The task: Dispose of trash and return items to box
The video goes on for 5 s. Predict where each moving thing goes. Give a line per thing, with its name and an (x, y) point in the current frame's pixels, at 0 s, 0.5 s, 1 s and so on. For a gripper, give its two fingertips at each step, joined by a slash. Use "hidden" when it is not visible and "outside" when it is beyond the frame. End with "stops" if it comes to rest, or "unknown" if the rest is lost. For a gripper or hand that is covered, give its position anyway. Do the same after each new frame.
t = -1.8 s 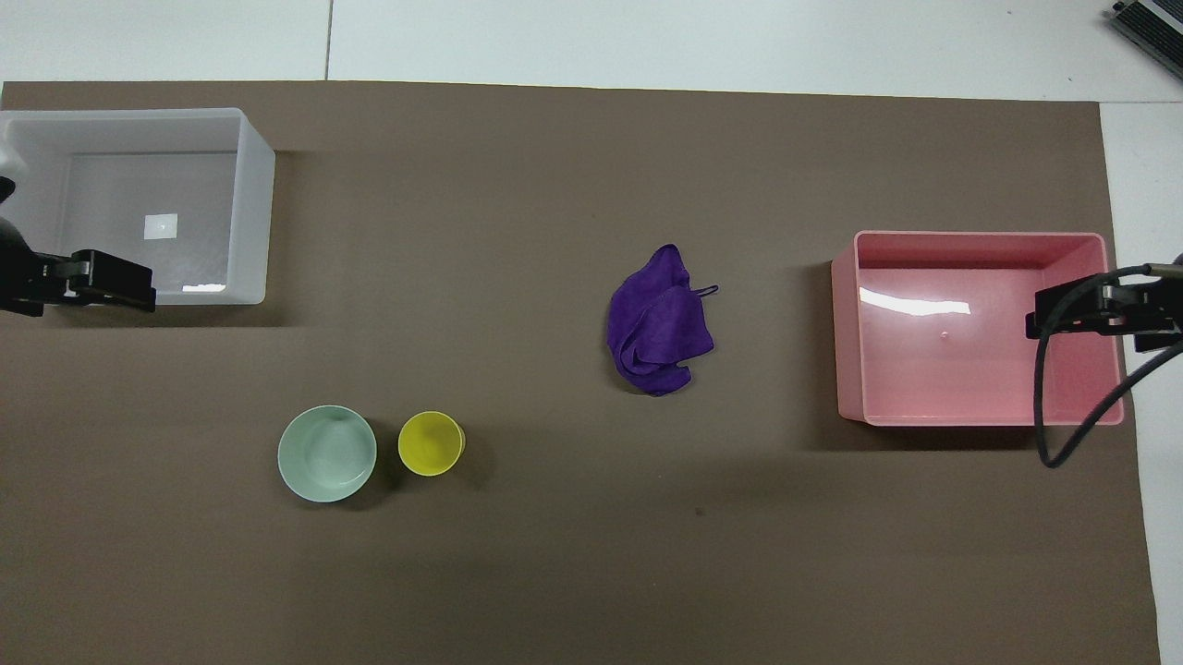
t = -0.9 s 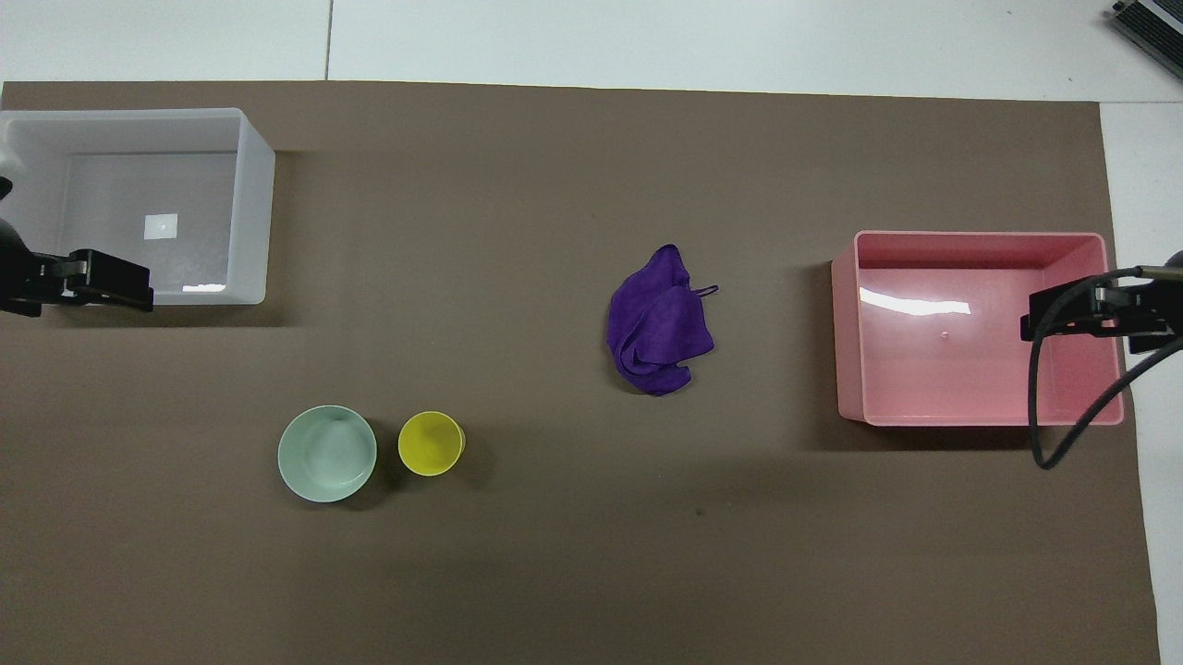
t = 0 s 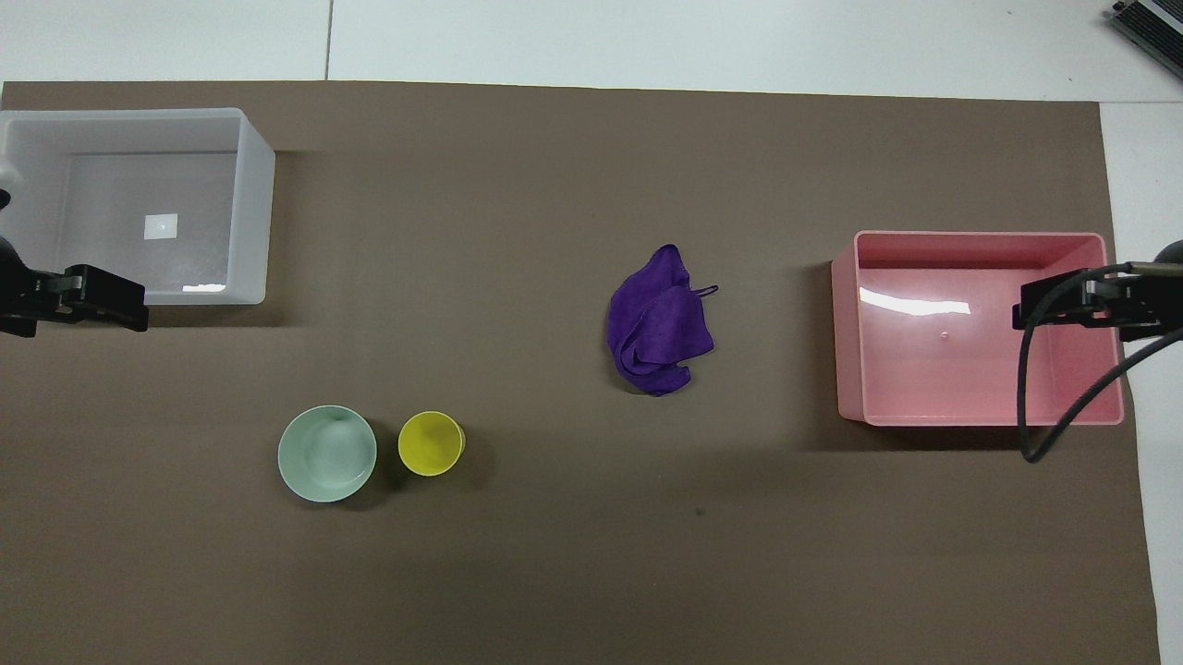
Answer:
pale green bowl: (327, 453) (327, 453) (327, 453) (327, 453) (327, 453) (319, 453) (294, 438) (181, 292) (170, 220) (183, 205) (189, 214)
purple cloth: (658, 323) (658, 323) (658, 323) (658, 321) (668, 316) (723, 298) (836, 270) (964, 286) (968, 312) (953, 327) (949, 331)
robot's left gripper: (137, 318)/(33, 325) (141, 324)/(37, 331) (182, 374)/(87, 380) (271, 423)/(196, 427) (323, 463)/(269, 466) (291, 451)/(289, 451) (228, 424)/(226, 424) (132, 305)/(130, 306) (110, 205)/(108, 206) (167, 228)/(162, 230) (153, 205)/(93, 221)
robot's right gripper: (1131, 339)/(1028, 326) (912, 292)/(824, 287) (738, 304)/(668, 298) (691, 310)/(628, 305) (680, 320)/(651, 319) (733, 287)/(725, 286) (912, 261)/(902, 260) (1009, 283)/(1001, 282) (975, 312)/(968, 312) (990, 326)/(952, 323) (991, 299)/(916, 289)

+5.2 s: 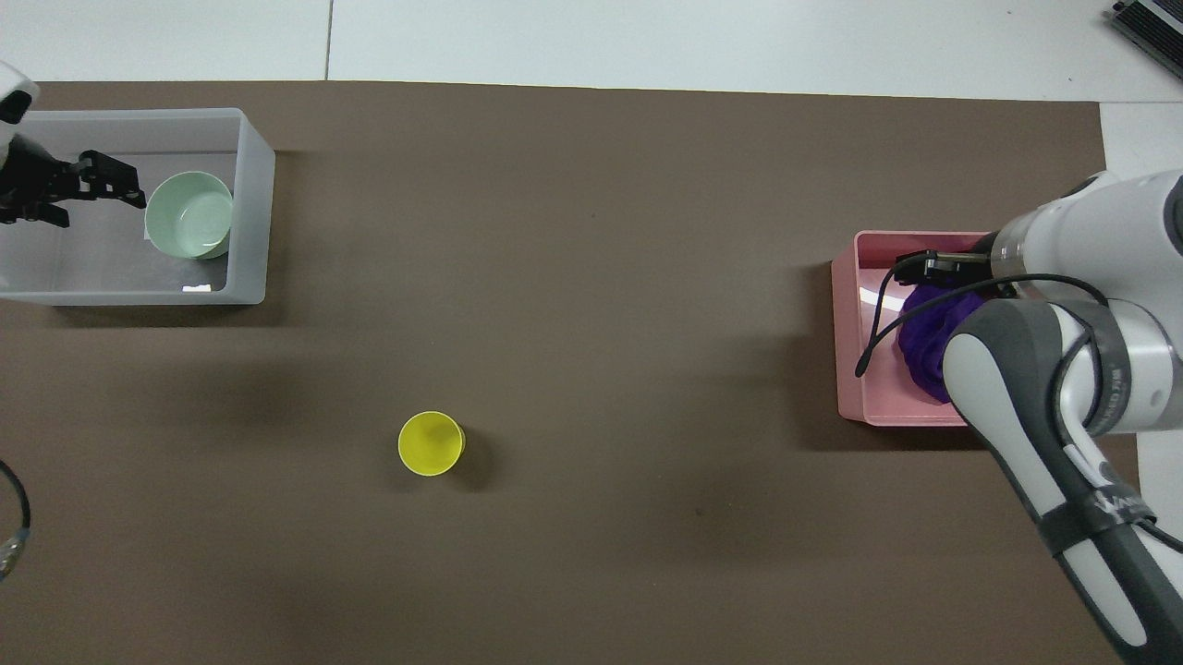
yellow cup: (431, 443) (431, 443) (431, 444) (429, 451) (429, 453) (429, 449) (430, 432) (427, 429) (104, 223) (128, 189) (170, 201)
robot's left gripper: (123, 207)/(46, 225) (260, 289)/(179, 304) (426, 389)/(354, 396) (438, 418)/(367, 424) (436, 450)/(368, 455) (419, 454)/(398, 455) (406, 429)/(403, 430) (203, 321)/(199, 323) (46, 234)/(43, 236) (114, 208)/(112, 210) (157, 220)/(152, 223)
robot's right gripper: (1006, 285)/(924, 274) (1120, 303)/(1018, 289) (1161, 333)/(1051, 321) (1152, 338)/(1043, 326) (1141, 361)/(1034, 353) (1144, 358)/(1035, 351) (1142, 358)/(1033, 351) (1141, 352)/(1032, 345) (1154, 343)/(1044, 337) (1147, 348)/(1038, 342) (1137, 348)/(1030, 343)

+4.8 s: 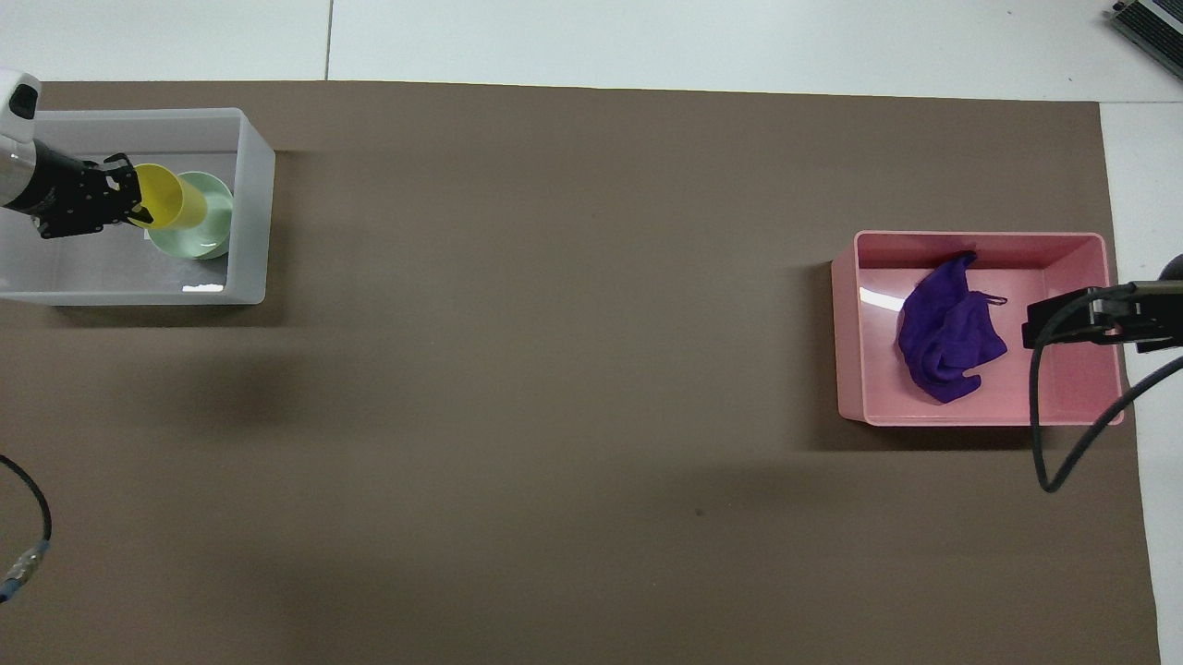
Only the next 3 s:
robot's left gripper: (147, 217)/(144, 218) (164, 210)/(134, 232) (147, 189)/(84, 228) (115, 228)/(23, 256) (153, 275)/(53, 298) (144, 302)/(35, 315) (134, 307)/(22, 320)

